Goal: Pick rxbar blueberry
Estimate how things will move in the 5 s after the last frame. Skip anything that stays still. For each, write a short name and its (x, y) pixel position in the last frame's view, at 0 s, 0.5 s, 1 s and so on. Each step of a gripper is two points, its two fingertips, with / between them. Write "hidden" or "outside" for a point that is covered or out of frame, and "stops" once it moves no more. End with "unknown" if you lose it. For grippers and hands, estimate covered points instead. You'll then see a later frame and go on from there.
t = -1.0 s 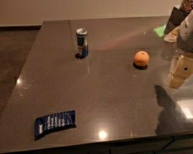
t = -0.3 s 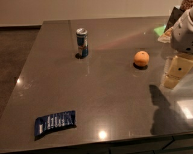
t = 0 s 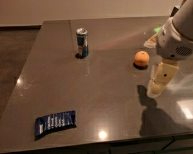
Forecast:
blue RXBAR snack bar: (55, 122) (55, 122) (55, 122) (55, 122) (55, 122) (55, 122) (54, 122) (53, 122) (56, 122) (66, 111) (72, 98)
robot gripper: (151, 96)/(144, 45) (126, 113)/(117, 59) (109, 127)/(97, 70) (91, 138)/(80, 78) (79, 142)/(70, 83) (71, 142)/(65, 89) (68, 135)/(63, 99) (64, 128)/(61, 109) (66, 126)/(64, 112) (74, 116)/(72, 102) (82, 104)/(78, 89)

